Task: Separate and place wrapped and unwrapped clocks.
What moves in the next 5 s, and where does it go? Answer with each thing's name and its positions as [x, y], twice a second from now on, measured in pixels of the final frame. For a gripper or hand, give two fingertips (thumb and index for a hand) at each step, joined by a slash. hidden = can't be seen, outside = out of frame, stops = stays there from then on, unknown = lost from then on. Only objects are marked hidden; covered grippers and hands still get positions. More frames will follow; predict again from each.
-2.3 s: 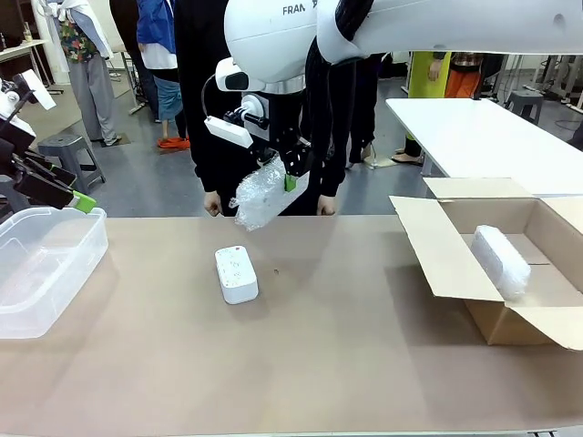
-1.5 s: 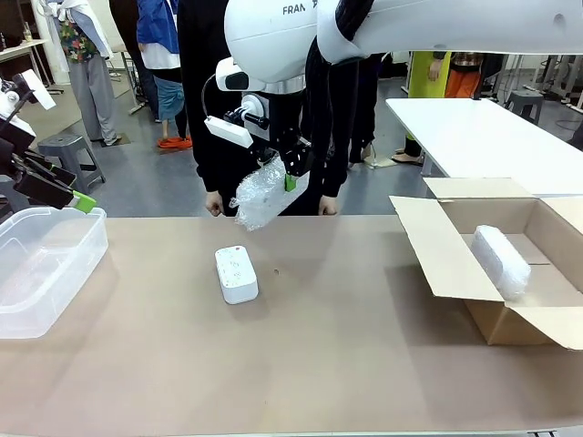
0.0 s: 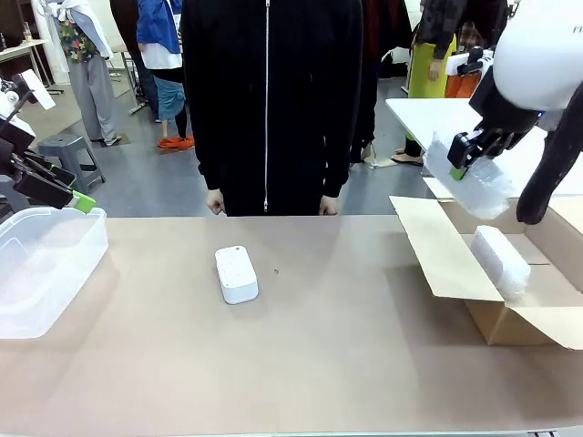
bubble-wrapped clock: [467, 177] [465, 179] [531, 181] [546, 202] [546, 222] [543, 232] [542, 241] [543, 250] [543, 257] stops
robot's right gripper: [474, 165]/[452, 173] [475, 170]/[453, 178] [544, 172]/[519, 174] [562, 192]/[538, 191] [559, 215]/[535, 213] [559, 227]/[526, 226] [568, 224]/[527, 222] [569, 221]/[527, 220] outside/[541, 187] outside/[543, 167] outside/[543, 167]

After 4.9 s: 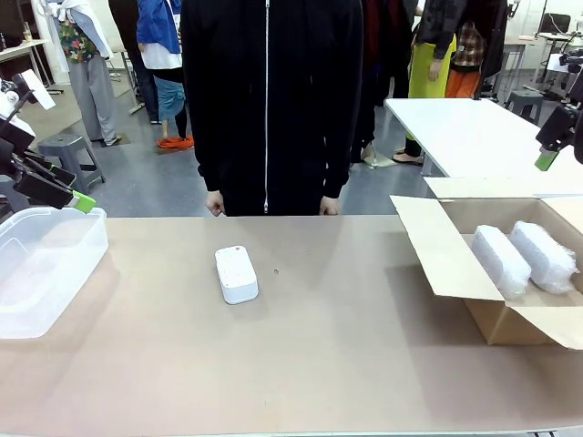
hand on the left: [224, 213]/[218, 214] [224, 213]/[218, 214] [224, 213]/[218, 214] [224, 213]/[218, 214] [224, 213]/[218, 214] [225, 213]/[218, 214] [225, 213]/[218, 214] [224, 213]/[218, 214] [224, 213]/[217, 214] [214, 169]/[206, 176] [246, 171]/[226, 197]
robot's right gripper: outside/[543, 167] outside/[543, 167] outside/[543, 167] outside/[543, 167] [573, 161]/[531, 165] [424, 152]/[408, 171] [379, 172]/[377, 200] [386, 191]/[389, 216] [391, 179]/[390, 206] stops

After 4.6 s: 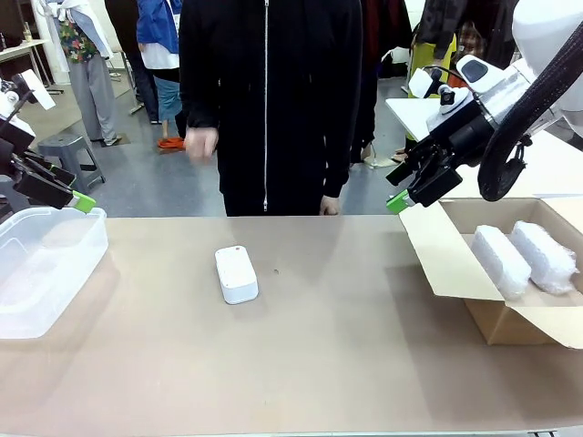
hand on the left: [210, 155]/[202, 163] [255, 175]/[232, 206] [262, 178]/[238, 207] [263, 176]/[237, 205] [254, 169]/[228, 199] [251, 170]/[227, 200] [252, 170]/[231, 201] stops
hand on the right: [321, 214]/[326, 216] [329, 211]/[333, 214] [335, 212]/[339, 215] [337, 213]/[342, 216] [329, 215]/[335, 217] [324, 214]/[329, 216] stops
robot's left gripper: [90, 207]/[71, 183] [90, 207]/[71, 183] [90, 207]/[71, 183] [90, 207]/[71, 183] [90, 207]/[71, 183] [115, 204]/[91, 186] [190, 229]/[149, 230] [223, 249]/[181, 252] [223, 244]/[181, 248] [251, 232]/[210, 246] [259, 246]/[219, 261]

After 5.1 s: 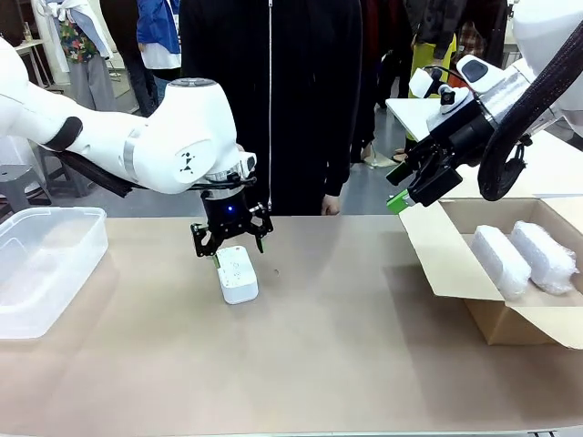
unwrapped white clock: [237, 275] [237, 275] [237, 275] [237, 275] [237, 275] [237, 275] [237, 275] [220, 247] [198, 211] [191, 201] [188, 198]
hand on the left: [252, 170]/[233, 202] [253, 171]/[234, 202] [254, 171]/[234, 202] [254, 172]/[234, 202] [254, 172]/[234, 203] [254, 172]/[234, 203] [253, 172]/[234, 203] [241, 187]/[227, 207] [225, 206]/[218, 211] [223, 211]/[216, 213] [224, 212]/[217, 214]
robot's left gripper: [258, 249]/[218, 263] [245, 255]/[205, 267] [248, 254]/[209, 265] [249, 258]/[211, 268] [252, 263]/[214, 272] [248, 267]/[217, 275] [245, 268]/[220, 275] [245, 242]/[213, 251] [222, 207]/[180, 212] [209, 178]/[163, 184] [211, 185]/[167, 190]

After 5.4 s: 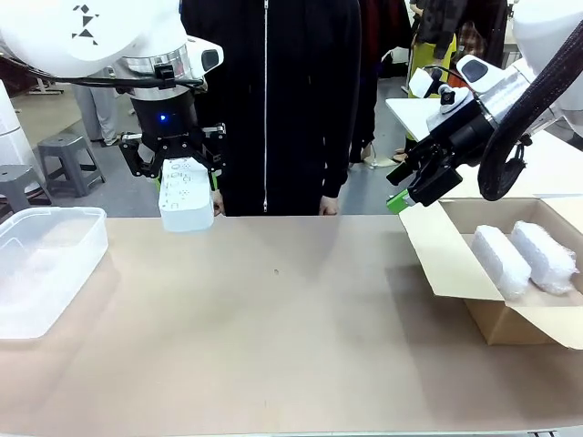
unwrapped white clock: [186, 195] [184, 195] [33, 190] hidden hidden hidden [6, 219] [13, 232] [21, 246] [32, 265] [38, 274]
robot's left gripper: [211, 185]/[167, 190] [207, 184]/[163, 189] [55, 189]/[2, 193] outside outside outside [29, 216]/outside [39, 228]/[3, 223] [48, 241]/[11, 237] stops

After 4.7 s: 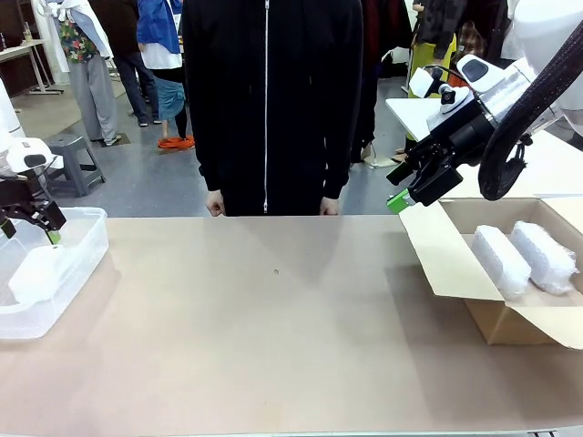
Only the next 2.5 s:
robot's left gripper: [51, 243]/[11, 238] [44, 241]/[2, 236] [5, 239]/outside outside outside outside

